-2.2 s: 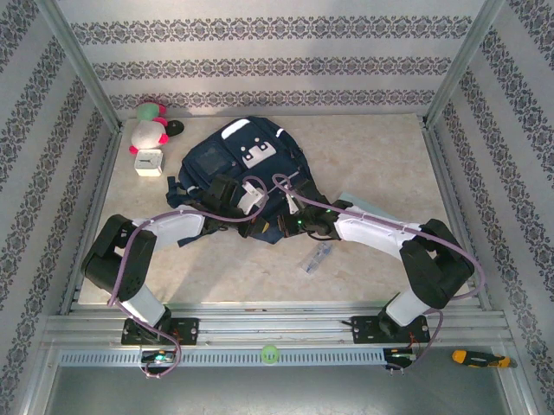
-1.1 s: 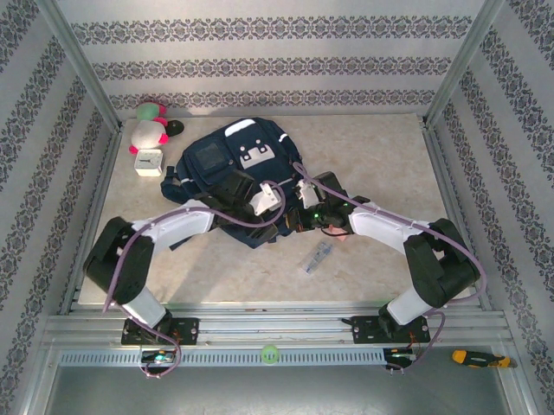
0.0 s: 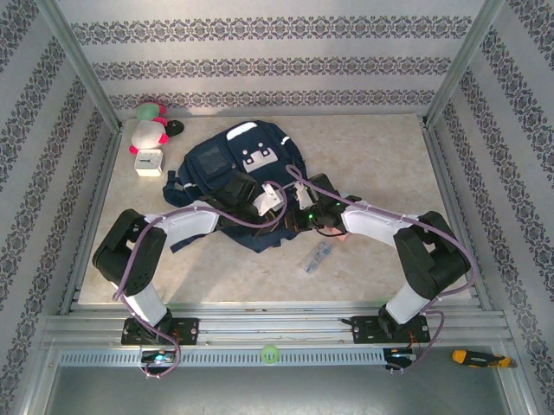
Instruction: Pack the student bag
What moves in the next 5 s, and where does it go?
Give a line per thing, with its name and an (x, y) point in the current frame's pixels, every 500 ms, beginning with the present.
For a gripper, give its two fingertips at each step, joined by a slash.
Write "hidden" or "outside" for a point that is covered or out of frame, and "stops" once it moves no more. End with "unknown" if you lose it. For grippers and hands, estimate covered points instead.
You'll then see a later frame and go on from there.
navy blue backpack: (239, 182) (235, 186) (235, 188) (236, 189) (232, 191) stops
robot's left gripper: (276, 222)/(276, 222) (250, 224)/(251, 227) (241, 226)/(248, 241) (268, 222)/(268, 223) (255, 223)/(255, 223) (246, 227)/(246, 227) (251, 227)/(251, 227) (253, 226)/(253, 226) (257, 224)/(257, 224) (253, 226)/(253, 227) (248, 225)/(256, 236)
robot's right gripper: (289, 223)/(289, 223) (284, 223)/(284, 223) (280, 234)/(280, 234) (284, 228)/(284, 228) (283, 215)/(283, 215) (278, 225)/(283, 224) (264, 233)/(271, 233) (266, 231)/(266, 231) (271, 230)/(271, 230) (279, 219)/(279, 219) (272, 224)/(272, 224)

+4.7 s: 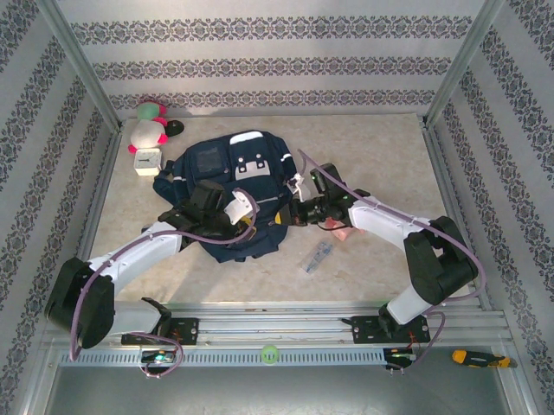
navy blue backpack: (230, 191) (230, 193) (232, 194) (233, 195) (233, 196) (233, 198) (234, 202) (235, 204) (234, 203) (232, 196) (234, 197)
robot's left gripper: (251, 223)/(254, 230) (248, 225)/(256, 236) (258, 225)/(259, 226) (257, 223)/(257, 224) (256, 224)/(257, 225) (257, 227)/(257, 227) (248, 223)/(256, 234) (247, 205)/(257, 229) (256, 215)/(261, 234) (253, 187)/(253, 188) (249, 186)/(249, 186)
robot's right gripper: (277, 220)/(277, 220) (273, 222)/(273, 222) (265, 222)/(265, 222) (286, 211)/(286, 211) (282, 212)/(282, 212) (280, 213)/(280, 213) (287, 211)/(287, 211) (288, 213)/(296, 213) (288, 216)/(297, 215) (291, 218)/(301, 215) (284, 222)/(294, 216)

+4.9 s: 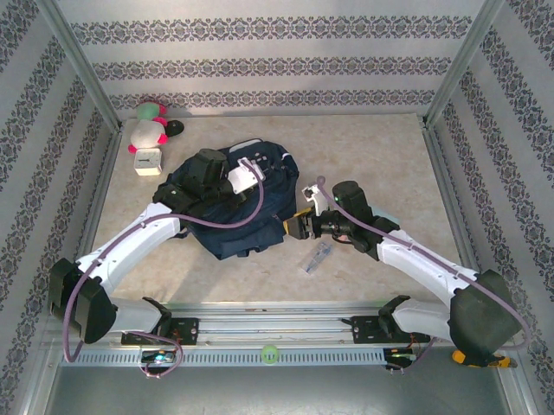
robot's left gripper: (249, 183)/(249, 184) (247, 181)/(247, 182) (245, 178)/(246, 178) (247, 178)/(248, 179) (245, 177)/(246, 177) (245, 176)/(245, 176) (245, 176)/(245, 177) (246, 177)/(247, 178) (244, 175)/(249, 181) (252, 224)/(258, 240) (256, 236)/(256, 236)
robot's right gripper: (284, 223)/(294, 218) (281, 233)/(291, 227) (278, 225)/(288, 217) (271, 225)/(277, 221) (274, 225)/(277, 223) (281, 229)/(282, 228) (277, 229)/(283, 225) (278, 223)/(279, 222) (278, 224)/(278, 224) (271, 235)/(271, 235) (285, 230)/(285, 230)

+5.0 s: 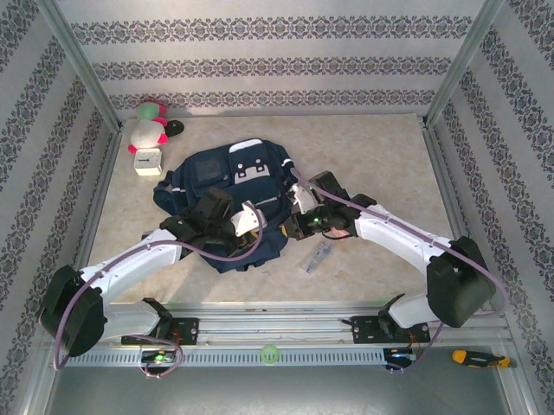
navy blue backpack: (229, 201) (233, 211) (230, 213) (229, 214) (229, 221) (229, 229) (229, 233) (229, 233) (233, 222) (240, 213) (247, 205)
robot's left gripper: (256, 236)/(256, 236) (255, 246)/(255, 246) (248, 238)/(251, 259) (250, 220)/(258, 243) (259, 226)/(259, 227) (245, 234)/(245, 234) (243, 239)/(243, 240) (243, 239)/(243, 239) (245, 227)/(245, 228) (260, 213)/(261, 214) (273, 202)/(273, 202)
robot's right gripper: (285, 230)/(285, 230) (301, 206)/(301, 206) (294, 195)/(302, 195) (300, 203)/(310, 200) (302, 205)/(315, 201) (295, 221)/(304, 204) (286, 226)/(287, 209) (287, 227)/(287, 227) (284, 223)/(284, 223) (282, 231)/(282, 231) (282, 226)/(282, 226)

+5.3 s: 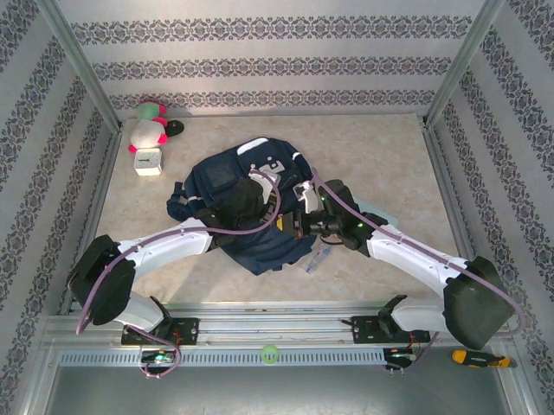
robot's left gripper: (276, 197)/(276, 197) (276, 195)/(277, 196) (277, 197)/(277, 198) (258, 187)/(263, 194) (231, 206)/(243, 210) (240, 224)/(253, 226) (238, 219)/(252, 220) (248, 222)/(264, 222) (249, 222)/(263, 221) (244, 222)/(251, 221) (245, 227)/(245, 227)
robot's right gripper: (278, 224)/(278, 224) (279, 218)/(291, 220) (286, 202)/(296, 209) (278, 198)/(278, 198) (264, 193)/(264, 193) (263, 191)/(263, 192) stops

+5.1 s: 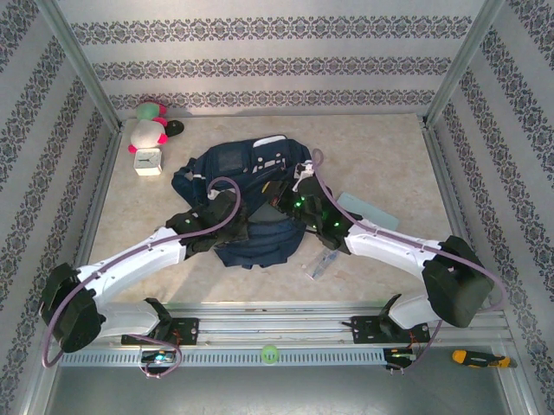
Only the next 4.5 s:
navy blue backpack: (249, 199) (255, 200) (261, 200) (260, 200) (262, 200) (270, 199) stops
robot's left gripper: (242, 226)/(242, 226) (213, 218)/(213, 218) (201, 210)/(218, 210) (212, 210)/(228, 224) (227, 212)/(229, 214) (223, 214)/(223, 214) (231, 217)/(238, 231) (242, 214)/(249, 225) (246, 215)/(247, 216) (239, 209)/(248, 220)
robot's right gripper: (265, 187)/(266, 187) (275, 171)/(275, 171) (278, 163)/(278, 163) (274, 155)/(274, 156) (276, 154)/(277, 155) (281, 147)/(281, 148) stops

